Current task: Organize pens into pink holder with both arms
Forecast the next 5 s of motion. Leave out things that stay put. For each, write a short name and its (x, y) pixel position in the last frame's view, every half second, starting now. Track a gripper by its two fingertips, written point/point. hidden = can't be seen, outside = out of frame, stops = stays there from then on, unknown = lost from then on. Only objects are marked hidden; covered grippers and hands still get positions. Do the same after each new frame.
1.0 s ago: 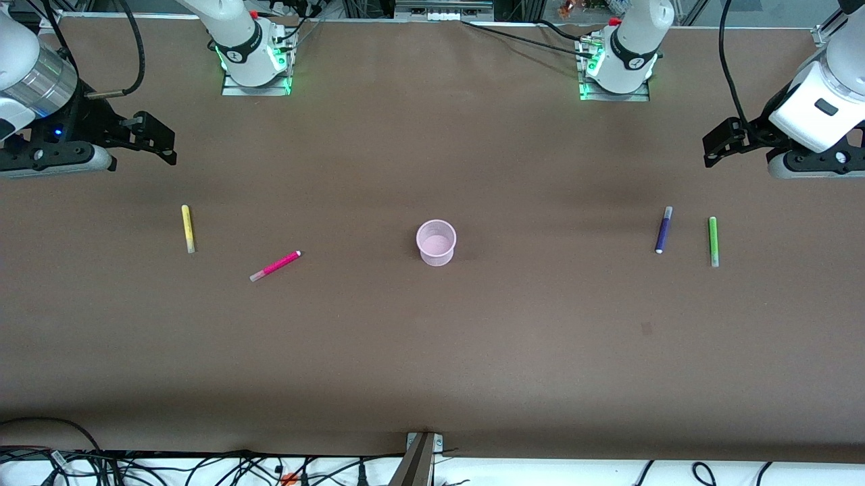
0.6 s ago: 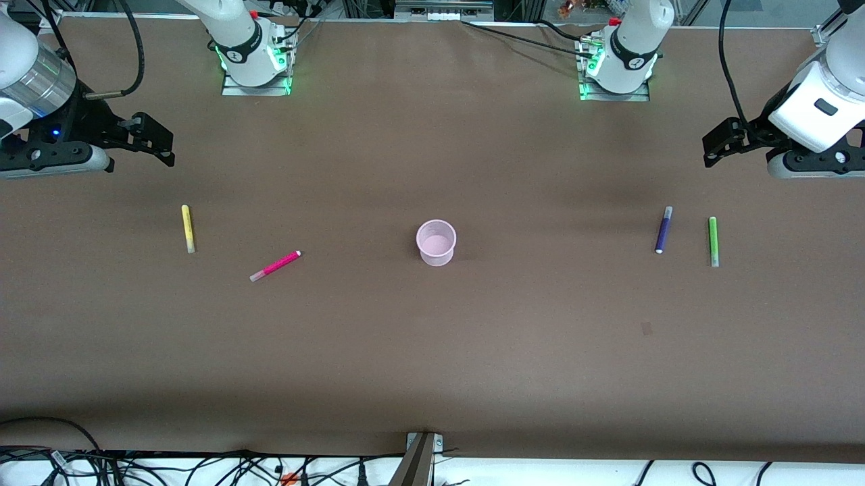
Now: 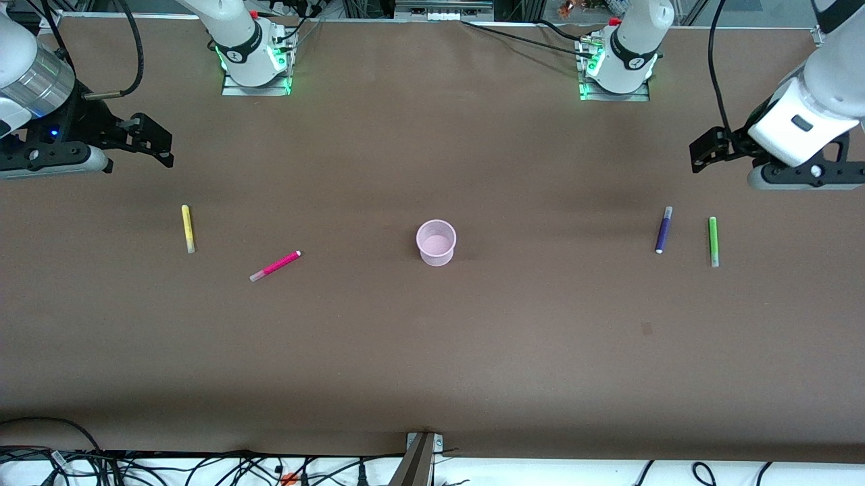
purple pen: (664, 229) (664, 229) (664, 229) hidden hidden hidden hidden (597, 224) (500, 247) (468, 246) (444, 243)
pink pen: (276, 266) (276, 266) (276, 266) (276, 266) (276, 266) (276, 266) (276, 266) (276, 266) (276, 266) (283, 254) (291, 241)
robot's left gripper: (695, 166)/(751, 166) (675, 221)/(724, 226) (667, 251)/(708, 264) (652, 237)/(687, 252) (649, 238)/(677, 250) (655, 242)/(662, 245) (654, 239)/(660, 242) (607, 234)/(614, 238) (487, 255)/(492, 261) (410, 246)/(415, 253) (409, 238)/(417, 249)
robot's right gripper: (114, 168)/(169, 163) (112, 171)/(168, 166) (112, 171)/(167, 167) (119, 181)/(173, 177) (137, 206)/(190, 202) (185, 230)/(229, 234) (248, 255)/(278, 276) (281, 250)/(302, 270) (285, 250)/(298, 262) (290, 250)/(295, 254) (304, 224)/(309, 228)

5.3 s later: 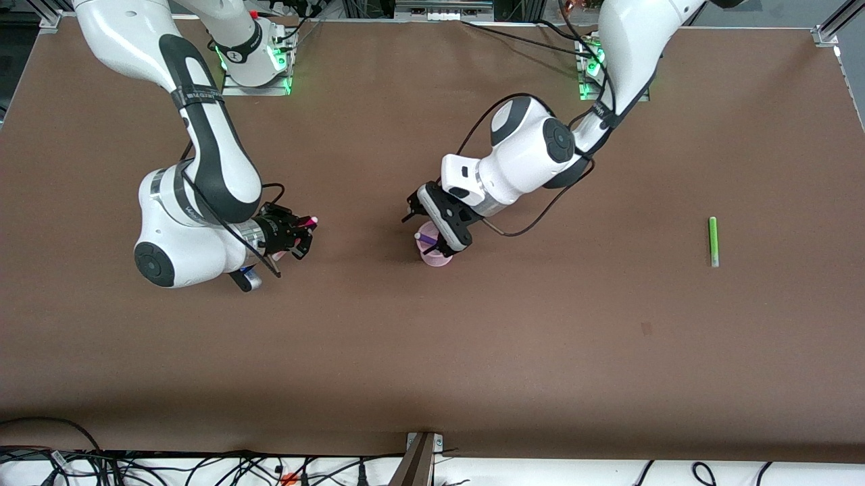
pink pen: (296, 232) (356, 220) (416, 208) (453, 206) (457, 215) (455, 221) (452, 228) (446, 235) (439, 241) stops
robot's left gripper: (406, 223)/(424, 250) (478, 185)/(503, 222) (604, 173)/(639, 207) (688, 169)/(739, 199) (742, 184)/(801, 192) (742, 168)/(800, 173) (742, 169)/(800, 175) (726, 168)/(785, 175) stops
robot's right gripper: (307, 221)/(312, 227) (347, 207)/(351, 213) (420, 191)/(423, 198) (467, 199)/(469, 207) (471, 208)/(474, 215) (469, 214)/(471, 221) (464, 221)/(466, 228) (460, 224)/(462, 232) (447, 216)/(458, 250) (386, 223)/(407, 253) (277, 199)/(313, 214)

